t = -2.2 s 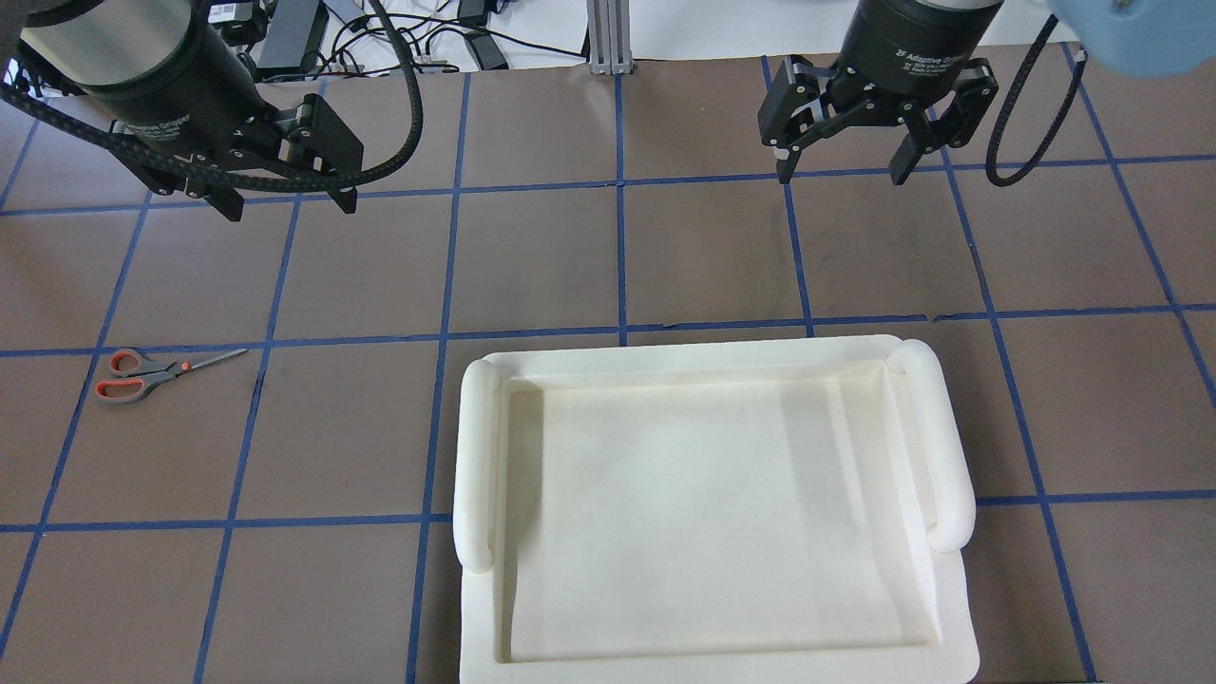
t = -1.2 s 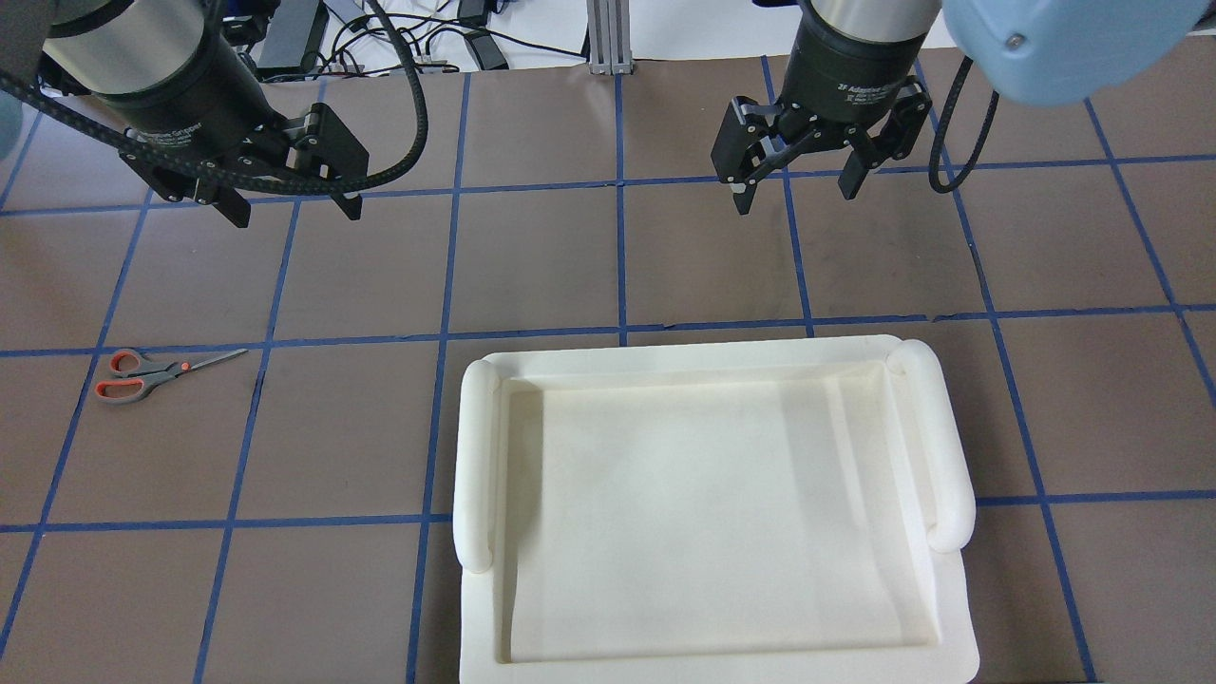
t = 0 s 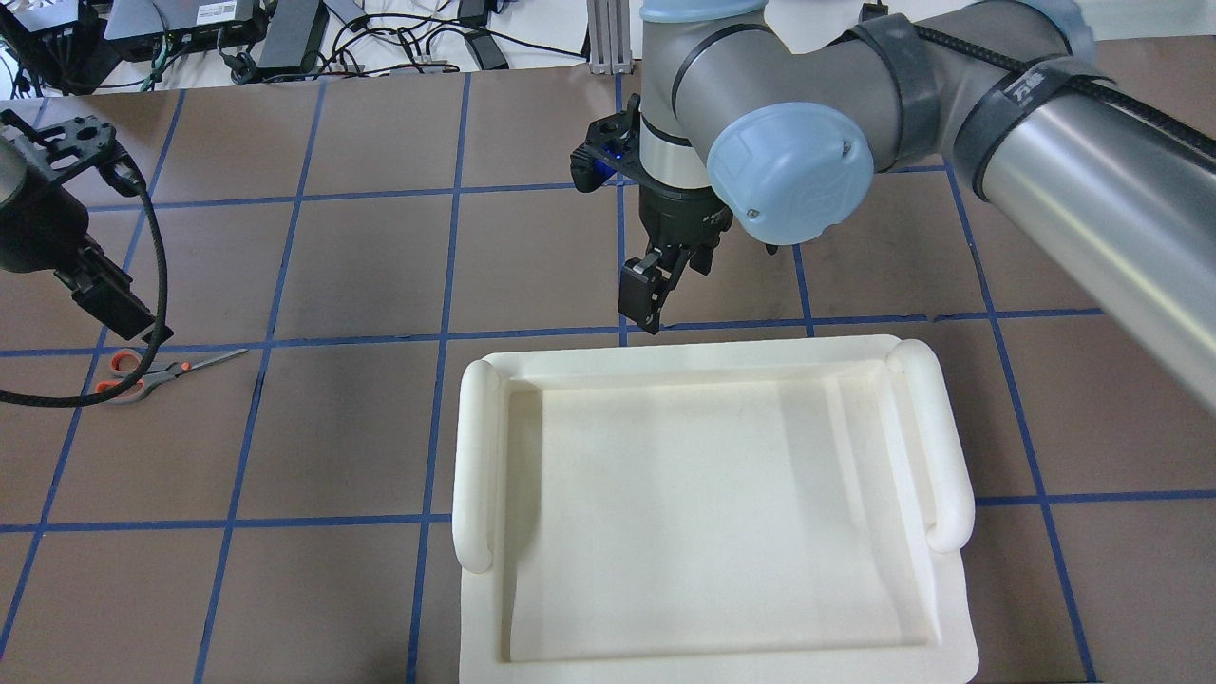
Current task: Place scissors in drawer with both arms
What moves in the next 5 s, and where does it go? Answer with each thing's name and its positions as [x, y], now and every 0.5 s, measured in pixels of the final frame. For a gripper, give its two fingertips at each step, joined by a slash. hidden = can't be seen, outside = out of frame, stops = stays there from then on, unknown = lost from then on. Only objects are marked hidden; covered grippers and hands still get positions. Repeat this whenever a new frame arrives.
orange-handled scissors: [160, 372] [160, 372] [160, 372] [160, 372] [160, 372] [160, 372] [160, 372] [160, 368] [159, 362] [147, 317] [158, 229]
robot's left gripper: [131, 289]/[170, 337] [137, 283]/[151, 339] [140, 295]/[148, 349] [157, 329]/[150, 382] [158, 339]/[154, 395] [163, 330]/[158, 387] [171, 336]/[166, 392] [173, 345]/[168, 392] [173, 354]/[171, 375] [159, 309]/[157, 331] [167, 209]/[161, 233]
robot's right gripper: [651, 326]/[700, 272] [649, 345]/[688, 287] [663, 352]/[690, 291] [678, 360]/[680, 298] [673, 354]/[672, 293] [681, 375]/[679, 316] [682, 381]/[678, 324] [680, 380]/[675, 324] [674, 362]/[670, 305] [678, 344]/[674, 288] [670, 326]/[666, 268]

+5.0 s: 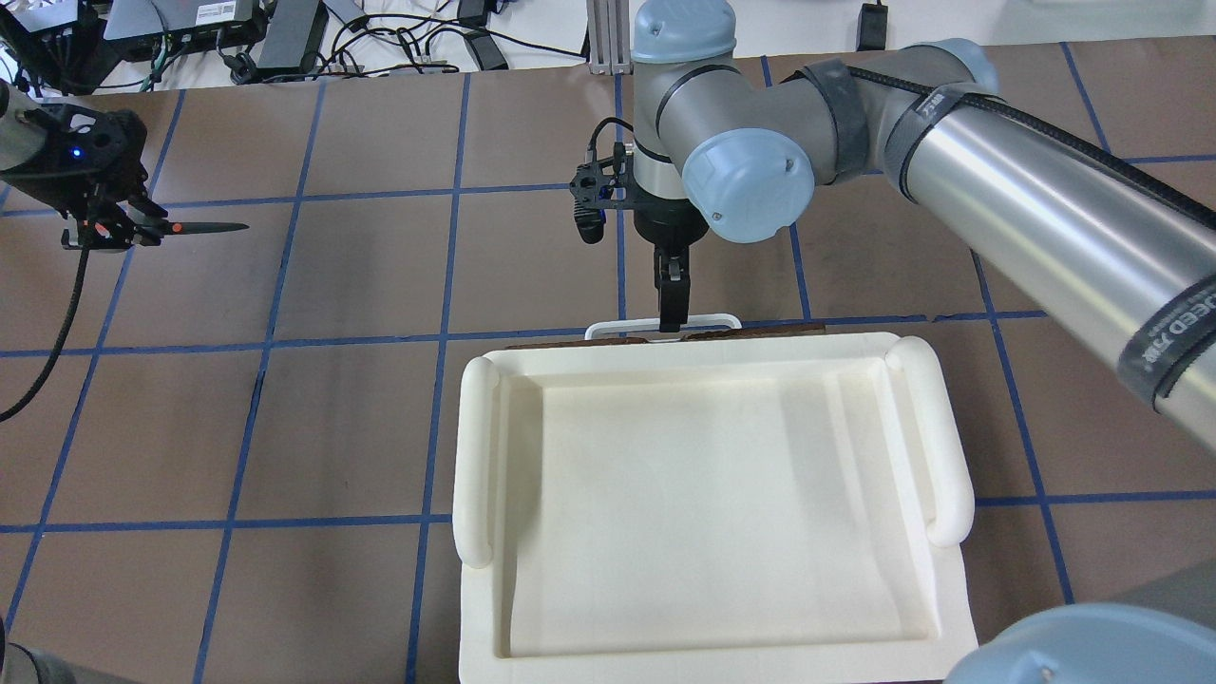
orange-handled scissors: [152, 230] [215, 220] [279, 209] [328, 202] [332, 207] stops
wooden drawer with white handle: [680, 454] [678, 439] [676, 424] [675, 412] [675, 412] [674, 409] [673, 405] [670, 394] [668, 379] [666, 365] [665, 361]
robot's left gripper: [166, 217]/[160, 241] [191, 177]/[182, 203] [295, 183]/[289, 209] [340, 196]/[337, 222] [343, 200]/[340, 225] stops
robot's right gripper: [670, 328]/[667, 270] [666, 307]/[663, 247] [669, 276]/[667, 214] [669, 270]/[667, 208] [672, 290]/[670, 229] [672, 298]/[669, 240] [668, 294]/[666, 236] [665, 279]/[663, 222] [665, 260]/[663, 202] [661, 246]/[661, 189] [664, 239]/[664, 182]

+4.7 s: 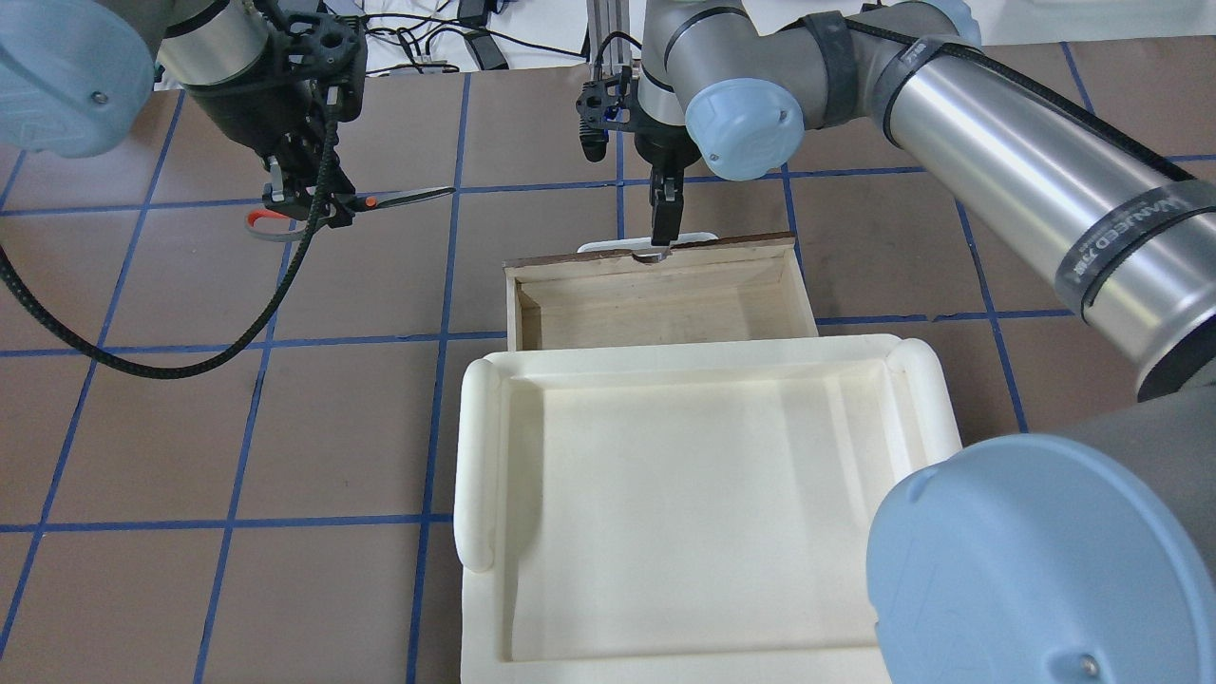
orange-handled scissors: [338, 207] [346, 208] [387, 217] [483, 243] [579, 269] [631, 297] [645, 315] [651, 327] [657, 342] stops
robot's left gripper: [350, 201]/[347, 226] [352, 202]/[350, 227] [399, 209]/[396, 235] [498, 231]/[497, 257] [589, 260]/[591, 285] [641, 292]/[644, 317] [648, 314]/[651, 337] [652, 317]/[656, 341] [653, 312]/[661, 354] [644, 273]/[662, 342] [538, 212]/[574, 277]
robot's right gripper: [661, 242]/[661, 185] [667, 237]/[667, 180] [674, 213]/[677, 154] [768, 129]/[786, 60] [839, 126]/[875, 55] [851, 124]/[919, 67] [842, 138]/[926, 98] [840, 142]/[929, 109] [842, 139]/[933, 108] [853, 134]/[949, 106] [859, 132]/[961, 110]

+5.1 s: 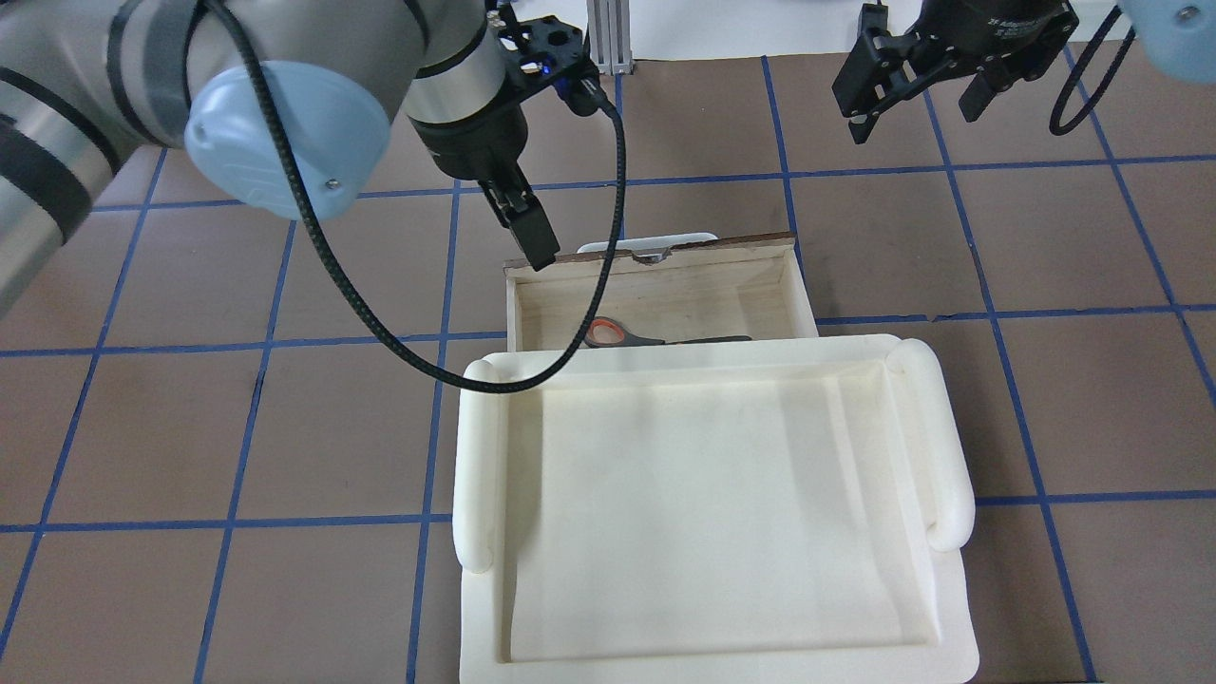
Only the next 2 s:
robot's left gripper: [504, 203]/[545, 265] [362, 213]/[437, 255] [267, 224]/[365, 244] [247, 187]/[347, 200] [249, 183]/[350, 185]
robot's right gripper: [859, 132]/[962, 113] [846, 133]/[952, 128] [839, 141]/[945, 135] [838, 145]/[945, 139] [835, 150]/[940, 144]

